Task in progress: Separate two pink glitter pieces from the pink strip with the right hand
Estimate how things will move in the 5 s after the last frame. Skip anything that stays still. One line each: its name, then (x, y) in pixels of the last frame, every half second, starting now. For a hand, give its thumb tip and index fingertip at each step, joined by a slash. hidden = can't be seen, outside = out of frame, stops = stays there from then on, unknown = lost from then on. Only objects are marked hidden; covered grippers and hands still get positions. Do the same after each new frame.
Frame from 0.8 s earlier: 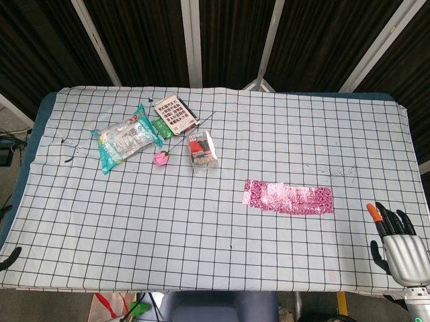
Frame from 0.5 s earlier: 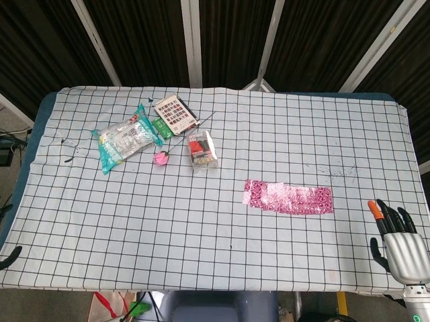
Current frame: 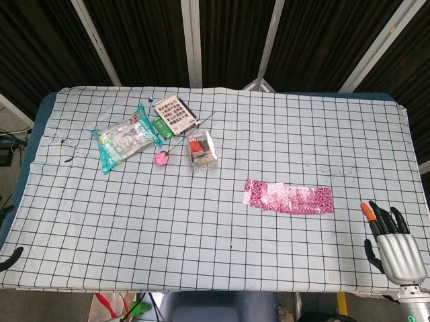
pink glitter card: (253, 193) (253, 193) (253, 193) (253, 193) (253, 193) (250, 193) (245, 194) (231, 198) (228, 200) stops
right robot hand: (368, 240)/(363, 204) (346, 245)/(339, 209) (305, 234)/(290, 201) (278, 229)/(259, 195) (273, 223)/(253, 191) (269, 224)/(251, 194) (263, 225)/(246, 197) (249, 229)/(233, 201) (254, 224)/(237, 194) (267, 222)/(250, 193) (273, 223)/(256, 194)

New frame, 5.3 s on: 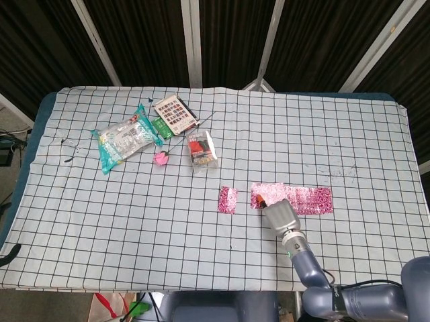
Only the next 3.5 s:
pink glitter card: (260, 196) (260, 204) (259, 211) (259, 211) (258, 211) (257, 217) (257, 232) (257, 237)
right robot hand: (275, 225)/(259, 196) (275, 234)/(259, 205) (275, 247)/(257, 218) (276, 248)/(257, 219) (275, 239)/(258, 209) (274, 241)/(257, 212) (276, 256)/(257, 228) (275, 249)/(255, 218)

